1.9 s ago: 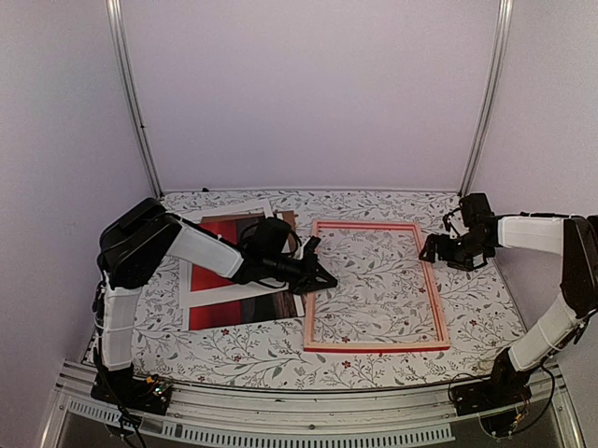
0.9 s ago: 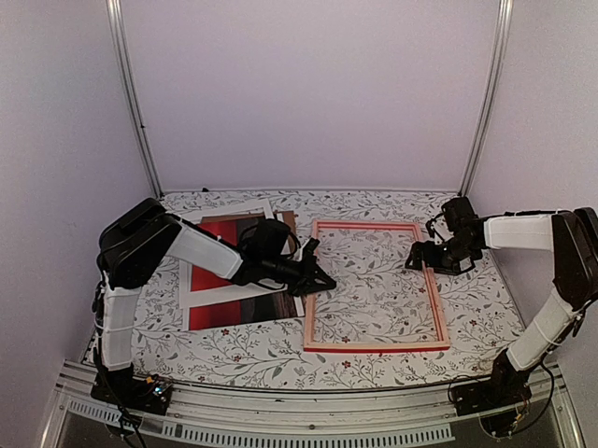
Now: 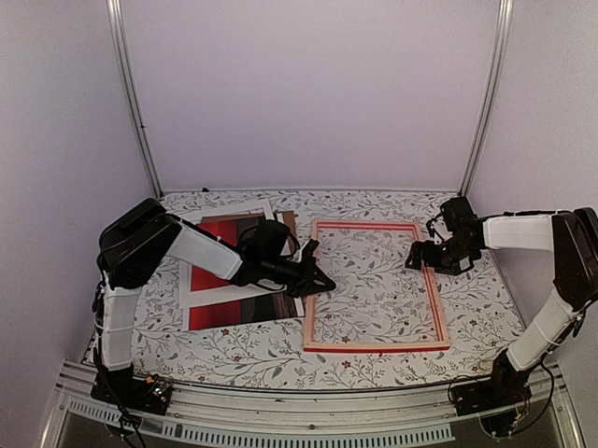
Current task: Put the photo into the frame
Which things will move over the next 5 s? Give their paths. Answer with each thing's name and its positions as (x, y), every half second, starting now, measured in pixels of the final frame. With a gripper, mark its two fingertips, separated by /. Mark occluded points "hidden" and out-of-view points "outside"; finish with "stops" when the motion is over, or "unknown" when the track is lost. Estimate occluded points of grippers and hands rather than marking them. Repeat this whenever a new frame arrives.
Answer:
robot's left gripper: (333, 286)/(333, 286) (334, 285)/(337, 282) (338, 277)/(339, 276) (337, 279)/(339, 277) (335, 282)/(341, 278) (329, 286)/(342, 278) (326, 288)/(345, 280) (320, 285)/(343, 278) (312, 281)/(337, 276) (305, 276)/(332, 273) (298, 263)/(327, 264)
robot's right gripper: (406, 265)/(435, 270) (420, 248)/(449, 255) (423, 246)/(452, 254) (423, 247)/(452, 254) (422, 250)/(452, 258) (414, 251)/(443, 257) (387, 250)/(415, 254) (360, 265)/(387, 266) (359, 271)/(385, 273) (359, 273)/(386, 274) (365, 271)/(394, 271)

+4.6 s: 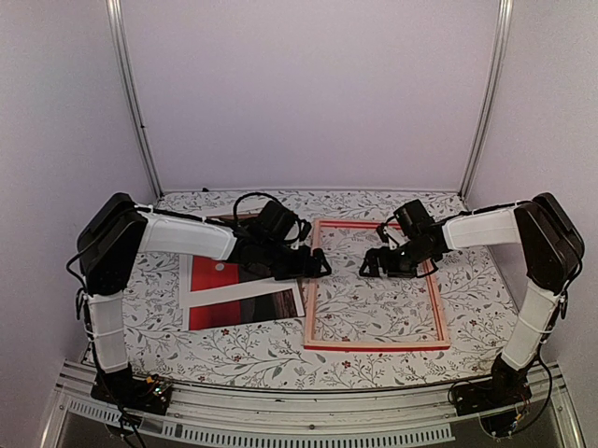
robot's left gripper: (303, 275)/(330, 272) (298, 260)/(327, 262) (298, 245)/(328, 247) (314, 229)/(341, 230) (319, 234)/(345, 236) (320, 238)/(346, 242) (321, 248)/(348, 255) (319, 248)/(347, 255) (303, 237)/(333, 243) (244, 243)/(277, 248) (205, 251)/(239, 251)
robot's right gripper: (360, 274)/(388, 275) (367, 262)/(395, 262) (378, 247)/(408, 247) (402, 238)/(432, 242) (402, 241)/(431, 245) (401, 242)/(431, 245) (400, 243)/(430, 247) (402, 248)/(431, 252) (388, 253)/(417, 254) (336, 265)/(368, 256) (323, 296)/(354, 279)

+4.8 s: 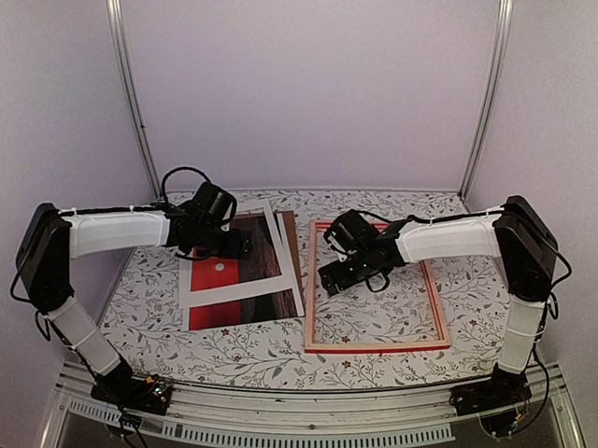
red wooden picture frame: (371, 286) (371, 286) (371, 286) (371, 286) (371, 286) (371, 286) (387, 284) (397, 283) stops
clear plastic sheet: (371, 286) (371, 286) (371, 286) (371, 286) (371, 286) (371, 286) (387, 284) (397, 283) stops
robot's left gripper: (218, 248)/(251, 250) (199, 254)/(233, 254) (194, 257)/(228, 256) (186, 260)/(217, 254) (187, 261)/(217, 254) (186, 263)/(216, 256) (182, 262)/(213, 256) (166, 273)/(195, 262) (167, 272)/(189, 259) (177, 271)/(193, 260) (180, 272)/(191, 260)
robot's right gripper: (324, 285)/(356, 270) (323, 298)/(354, 281) (324, 294)/(356, 278) (310, 271)/(342, 260) (302, 272)/(329, 262) (309, 273)/(333, 263) (324, 275)/(347, 266) (306, 265)/(332, 254) (274, 269)/(294, 263) (271, 274)/(290, 269) (272, 276)/(290, 272)

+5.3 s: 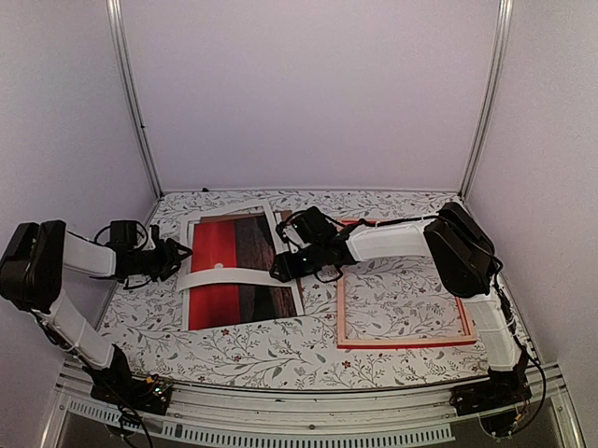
white mat border: (232, 245) (230, 245) (230, 244) (225, 238) (227, 210) (298, 190) (358, 218) (383, 267) (386, 274) stops
robot's left gripper: (181, 265)/(191, 252) (183, 258)/(191, 243) (184, 256)/(187, 250) (182, 245)/(182, 245) (194, 201)/(194, 201) (267, 167)/(267, 166) (334, 207)/(334, 207) (337, 269)/(337, 268) (337, 271)/(338, 271) (338, 269)/(340, 268) (342, 278)/(347, 272)
robot's right gripper: (271, 276)/(289, 271) (272, 276)/(289, 271) (272, 276)/(289, 271) (276, 278)/(300, 271) (345, 224)/(374, 223) (413, 216)/(443, 220) (464, 208)/(494, 217) (462, 209)/(491, 219) (457, 212)/(486, 222) (447, 242)/(475, 251) (437, 262)/(463, 272)

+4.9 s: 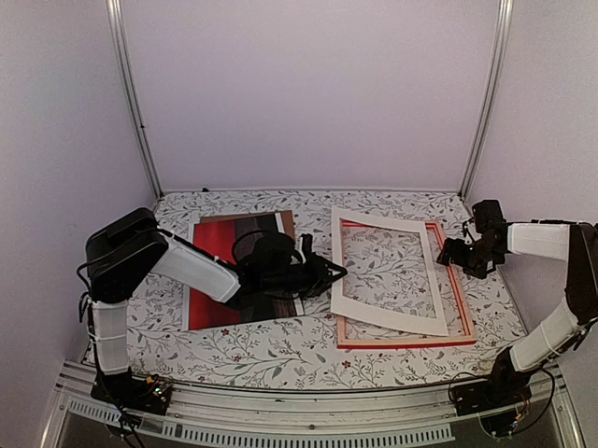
white mat border: (386, 271) (387, 274) (390, 275) (393, 274) (394, 276) stops
robot's left gripper: (341, 277)/(346, 272) (341, 287)/(352, 278) (346, 293)/(352, 288) (348, 291)/(349, 291) (352, 290)/(353, 290) (347, 299)/(354, 294) (340, 298)/(356, 290) (340, 297)/(358, 291) (338, 296)/(358, 292) (329, 292)/(351, 291) (269, 244)/(302, 247)
robot's right gripper: (438, 260)/(464, 270) (434, 267)/(458, 277) (430, 269)/(454, 278) (429, 269)/(454, 278) (429, 268)/(455, 277) (430, 269)/(456, 277) (431, 265)/(457, 273) (431, 264)/(457, 273) (431, 264)/(457, 273) (431, 264)/(457, 273) (414, 247)/(443, 251)

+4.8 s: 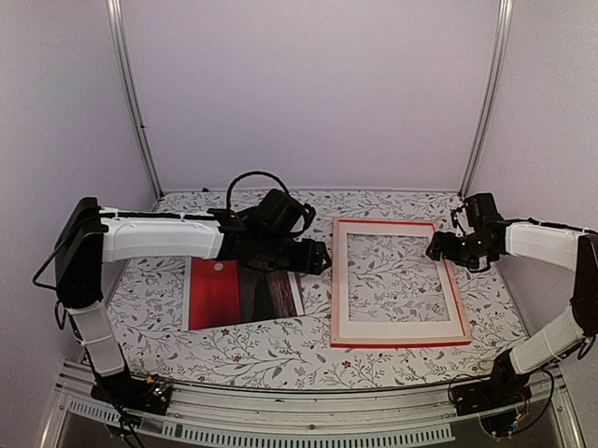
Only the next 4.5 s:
robot's left gripper: (301, 260)/(328, 263) (200, 251)/(234, 248) (167, 268)/(195, 257) (170, 275)/(194, 261) (171, 280)/(195, 266) (173, 282)/(196, 268) (177, 283)/(196, 269) (177, 281)/(192, 267) (178, 282)/(189, 267) (180, 268)/(188, 256)
robot's right gripper: (426, 252)/(454, 259) (358, 238)/(387, 237) (271, 276)/(300, 267) (264, 285)/(292, 276) (265, 279)/(294, 270) (268, 275)/(296, 267) (264, 275)/(292, 268) (260, 276)/(287, 269) stops

